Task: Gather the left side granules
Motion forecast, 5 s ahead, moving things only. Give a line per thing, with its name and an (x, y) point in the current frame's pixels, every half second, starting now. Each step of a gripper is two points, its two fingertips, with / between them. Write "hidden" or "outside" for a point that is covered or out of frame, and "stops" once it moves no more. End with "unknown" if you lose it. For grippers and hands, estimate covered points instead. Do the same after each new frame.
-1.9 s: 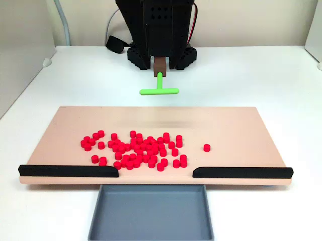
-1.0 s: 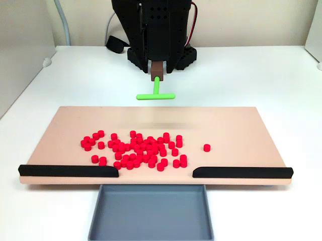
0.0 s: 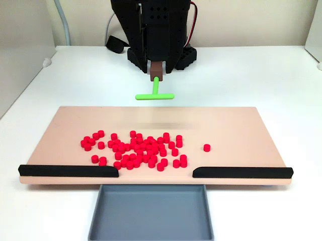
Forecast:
green T-shaped pusher with brown handle: (155, 83) (155, 83) (157, 83) (168, 82) (189, 76) (196, 80) (215, 90) (232, 98) (237, 111) (242, 124) (246, 135)
gripper: (150, 72)/(157, 72) (150, 72)/(157, 72) (150, 72)/(157, 72) (169, 71)/(176, 72) (202, 64)/(207, 66) (214, 70)/(218, 73) (232, 81)/(235, 84) (249, 89)/(252, 92) (265, 103)/(268, 106) (266, 113)/(269, 117) (273, 126)/(275, 130)

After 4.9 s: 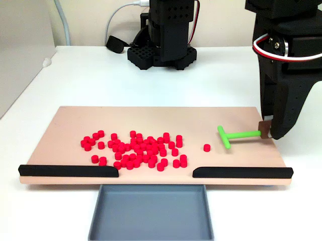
green T-shaped pusher with brown handle: (247, 134) (243, 136) (240, 139) (238, 141) (239, 143) (239, 143) (239, 144) (239, 144) (235, 144) (227, 146) (219, 147)
red cylindrical granule: (207, 148) (207, 148) (207, 148) (207, 148) (207, 148) (207, 148) (207, 148) (207, 148) (204, 148) (198, 148) (189, 148)
gripper: (271, 124)/(273, 128) (266, 129)/(268, 133) (263, 131)/(265, 135) (262, 132)/(264, 137) (264, 134)/(266, 138) (263, 136)/(265, 141) (263, 137)/(265, 142) (262, 138)/(263, 143) (254, 140)/(256, 145) (246, 142)/(248, 147) (239, 144)/(240, 149)

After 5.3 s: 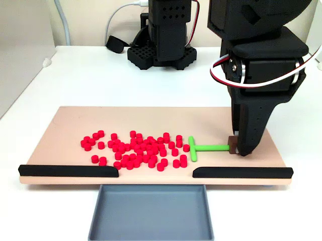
green T-shaped pusher with brown handle: (216, 148) (210, 148) (205, 149) (202, 149) (202, 149) (207, 148) (191, 114) (176, 80) (163, 54) (162, 57) (160, 64)
red cylindrical granule: (186, 148) (179, 148) (174, 148) (171, 148) stops
red cylindrical granule: (179, 139) (178, 139) (174, 138) stops
red cylindrical granule: (179, 144) (178, 144) (173, 144) (171, 144) stops
red cylindrical granule: (183, 158) (180, 158) (174, 158) (172, 159) stops
gripper: (236, 144)/(237, 149) (228, 144)/(229, 149) (224, 145)/(225, 150) (221, 146)/(223, 151) (221, 146)/(223, 151) (233, 143)/(234, 147) (248, 112)/(250, 116) (202, 48)/(208, 50) (159, 44)/(166, 44) (161, 49)/(167, 49) (156, 55)/(163, 55)

